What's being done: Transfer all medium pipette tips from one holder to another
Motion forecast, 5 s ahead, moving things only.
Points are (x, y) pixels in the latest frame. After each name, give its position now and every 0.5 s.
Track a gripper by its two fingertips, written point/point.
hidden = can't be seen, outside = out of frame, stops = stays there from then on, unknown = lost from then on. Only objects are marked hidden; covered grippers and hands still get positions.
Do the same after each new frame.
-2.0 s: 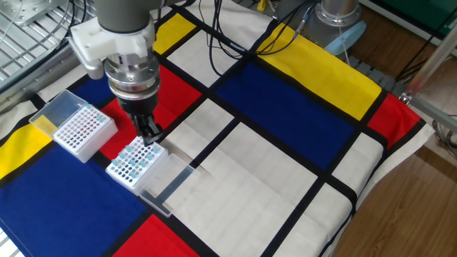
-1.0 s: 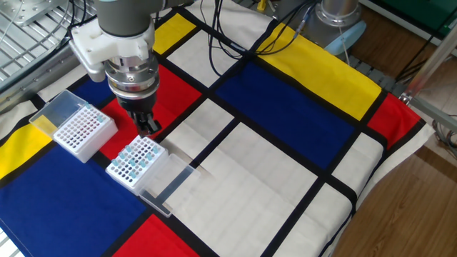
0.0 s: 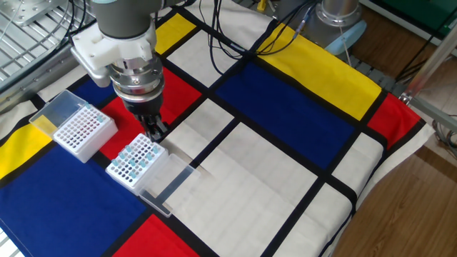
light blue pipette tip: (156, 152) (156, 152) (156, 152) (156, 152) (156, 152) (156, 152) (155, 151) (154, 149) (151, 143) (142, 135) (135, 129)
black two-finger gripper: (154, 141)/(166, 134) (156, 148)/(168, 141) (156, 153)/(169, 146) (155, 154)/(168, 146) (156, 154)/(169, 146) (154, 153)/(168, 146) (153, 153)/(167, 146) (151, 149)/(166, 143) (148, 142)/(161, 138) (139, 134)/(153, 129) (132, 128)/(146, 121)

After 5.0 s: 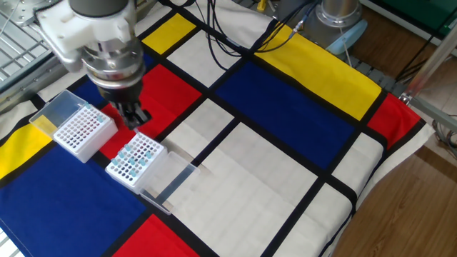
light blue pipette tip: (135, 129) (116, 120) (99, 112) (88, 107) (83, 106) (84, 104) (79, 102) (72, 98) (67, 96) (69, 100) (70, 102)
black two-finger gripper: (132, 128)/(146, 121) (113, 117)/(127, 108) (96, 109)/(110, 98) (85, 105)/(99, 92) (80, 104)/(95, 90) (83, 101)/(94, 90) (76, 99)/(87, 89) (66, 92)/(76, 82) (61, 92)/(71, 83) (63, 96)/(72, 86) (66, 99)/(74, 89)

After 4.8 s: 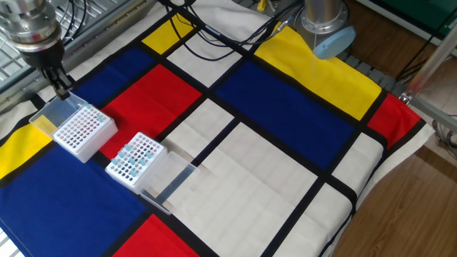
light blue pipette tip: (69, 101) (72, 103) (75, 104) (76, 104) (77, 104) (78, 104) (77, 103) (74, 102) (70, 104) (69, 107) (70, 110)
black two-finger gripper: (64, 98)/(73, 88) (68, 100)/(76, 90) (70, 100)/(78, 90) (72, 99)/(80, 89) (73, 100)/(82, 90) (74, 100)/(83, 90) (73, 99)/(81, 89) (70, 99)/(78, 88) (65, 101)/(74, 91) (64, 104)/(73, 94) (66, 107)/(75, 97)

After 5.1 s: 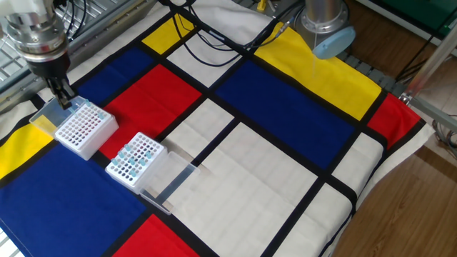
white tip box with clear lid: (76, 124) (76, 124) (83, 123) (89, 123) stops
light blue pipette tip: (71, 111) (72, 112) (80, 114) (89, 116) (94, 117) stops
black two-finger gripper: (66, 108)/(75, 98) (68, 110)/(77, 100) (75, 110)/(83, 100) (85, 111)/(91, 100) (91, 112)/(96, 101) (96, 114)/(101, 104) (102, 119)/(110, 110) (106, 121)/(116, 114) (110, 119)/(121, 112) (116, 124)/(127, 114) (126, 136)/(136, 124)

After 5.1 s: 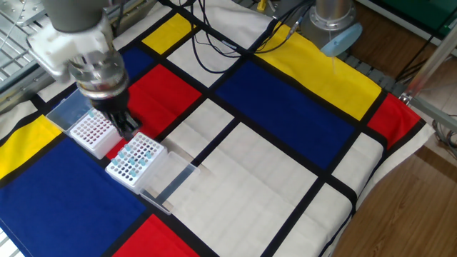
black two-finger gripper: (129, 139)/(139, 128) (141, 152)/(151, 144) (148, 160)/(160, 151) (149, 162)/(163, 152) (149, 160)/(162, 151) (149, 159)/(163, 149) (149, 160)/(164, 150) (147, 158)/(163, 149) (146, 158)/(162, 149) (144, 158)/(161, 151) (142, 156)/(157, 150)

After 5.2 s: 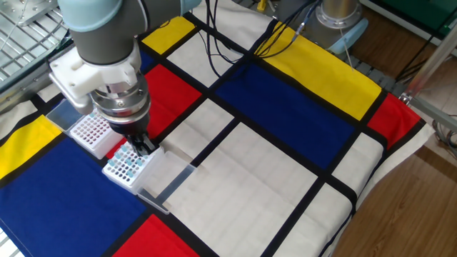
light blue pipette tip: (144, 154) (140, 152) (135, 150) (126, 144) (110, 136) (98, 131) (94, 128) (98, 125) (101, 122) (103, 120) (106, 119)
black two-finger gripper: (141, 155)/(156, 150) (136, 152)/(148, 147) (131, 149)/(144, 144) (123, 143)/(135, 137) (106, 134)/(121, 127) (94, 129)/(109, 119) (90, 127)/(105, 116) (93, 123)/(108, 112) (96, 119)/(110, 108) (99, 118)/(112, 106) (101, 116)/(114, 105)

